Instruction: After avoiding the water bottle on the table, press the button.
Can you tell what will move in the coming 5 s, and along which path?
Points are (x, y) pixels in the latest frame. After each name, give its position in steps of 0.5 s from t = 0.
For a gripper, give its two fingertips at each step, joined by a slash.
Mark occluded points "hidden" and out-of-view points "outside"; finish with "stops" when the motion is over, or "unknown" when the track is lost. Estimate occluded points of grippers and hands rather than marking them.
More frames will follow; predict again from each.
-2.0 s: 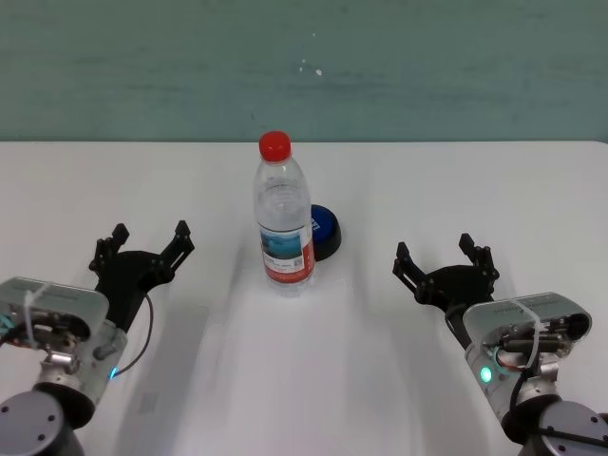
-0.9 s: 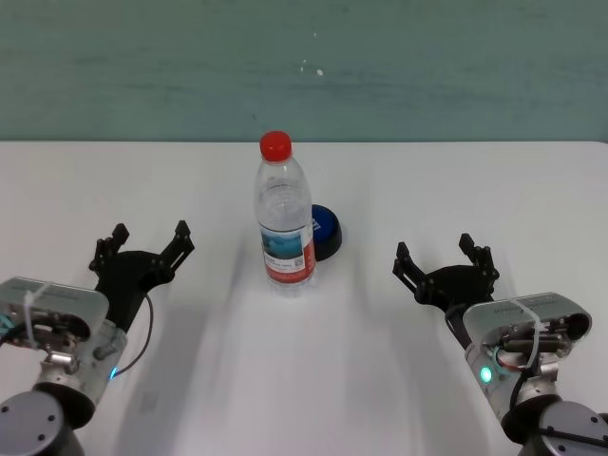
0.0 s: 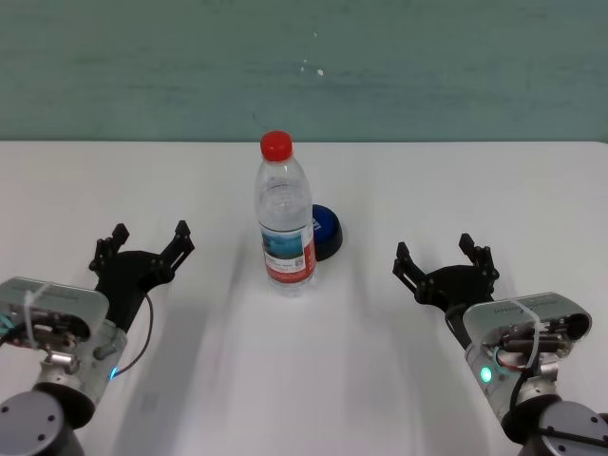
robot's left gripper: (108, 212)/(171, 220) (108, 212)/(171, 220) (110, 213)/(173, 222) (111, 216)/(175, 227) (105, 224)/(169, 238) (114, 230)/(177, 249) (131, 233)/(194, 254) (144, 232)/(206, 254) (153, 230)/(215, 254) (163, 229)/(224, 253) (170, 229)/(231, 253)

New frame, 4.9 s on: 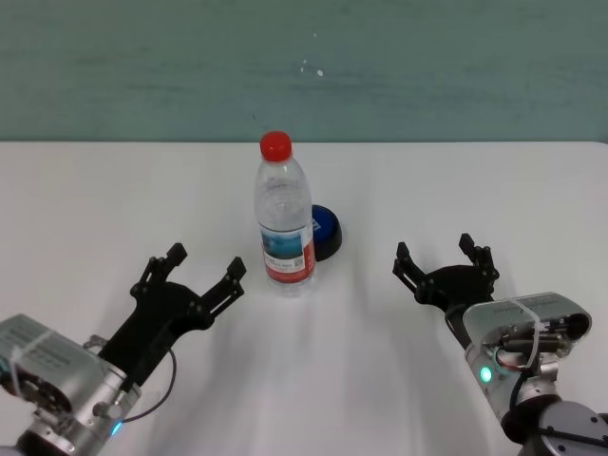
robot's left gripper: (169, 229)/(230, 253) (173, 230)/(233, 254) (174, 231)/(234, 255) (177, 229)/(237, 253) (183, 228)/(242, 253) (187, 227)/(246, 252) (189, 228)/(248, 254) (188, 229)/(247, 254) (181, 228)/(240, 252) (165, 224)/(225, 246) (140, 216)/(202, 235)

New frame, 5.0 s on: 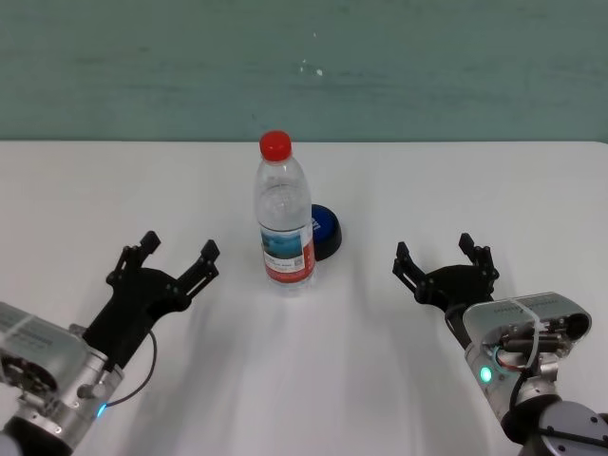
robot's left gripper: (140, 216)/(202, 235) (130, 207)/(192, 224) (131, 202)/(193, 219) (129, 196)/(190, 212) (128, 187)/(189, 204) (132, 184)/(193, 201) (138, 182)/(199, 199) (146, 176)/(205, 194) (150, 168)/(209, 187) (151, 162)/(209, 181) (154, 157)/(212, 176)

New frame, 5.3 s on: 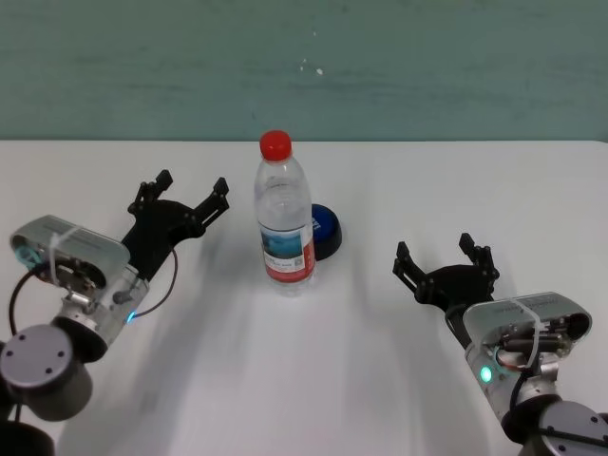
robot's left gripper: (155, 155)/(212, 173) (155, 153)/(212, 170) (157, 152)/(213, 169) (160, 151)/(216, 168) (167, 151)/(222, 169) (172, 152)/(226, 171) (177, 150)/(231, 170) (182, 148)/(235, 168) (185, 146)/(238, 167) (184, 146)/(238, 167) (177, 145)/(231, 165)

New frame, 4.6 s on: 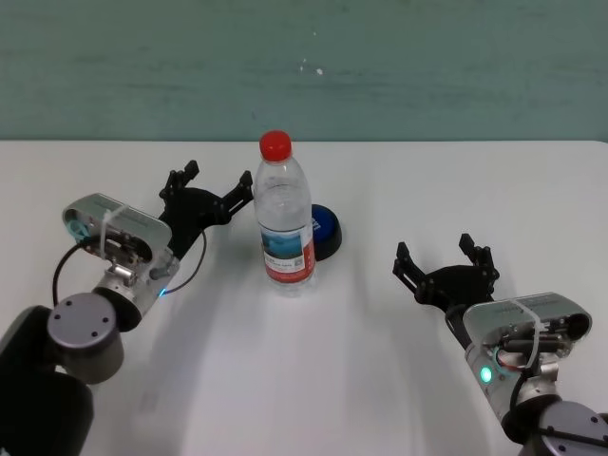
robot's left gripper: (184, 146)/(237, 167) (174, 144)/(228, 164) (152, 145)/(207, 163) (124, 156)/(182, 172) (109, 172)/(169, 187) (107, 186)/(167, 202) (117, 196)/(178, 213) (133, 205)/(194, 223) (145, 213)/(205, 232) stops
robot's right gripper: (400, 238)/(459, 232) (400, 238)/(459, 232) (400, 238)/(459, 232) (400, 238)/(459, 232) (400, 238)/(459, 232) (400, 238)/(459, 232) (400, 238)/(459, 232) (400, 238)/(459, 232) (400, 238)/(459, 232) (400, 237)/(460, 229) (400, 225)/(460, 214)

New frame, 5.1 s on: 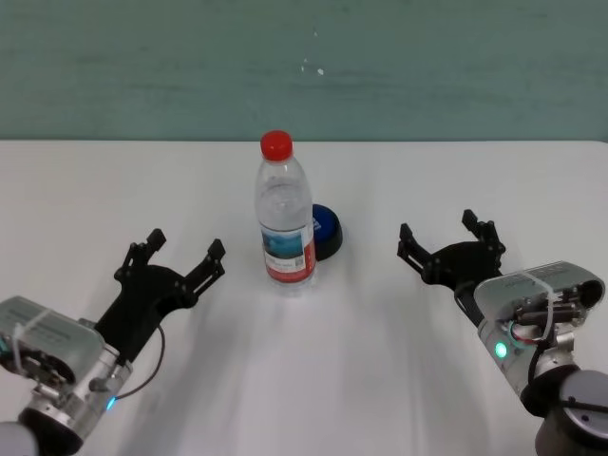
robot's right gripper: (400, 221)/(459, 210) (396, 203)/(453, 190) (391, 184)/(447, 171) (384, 175)/(437, 162) (370, 170)/(420, 157) (351, 167)/(400, 152) (336, 165)/(383, 150) (324, 168)/(371, 153) (316, 174)/(362, 159) (311, 181)/(357, 167) (309, 188)/(354, 173)

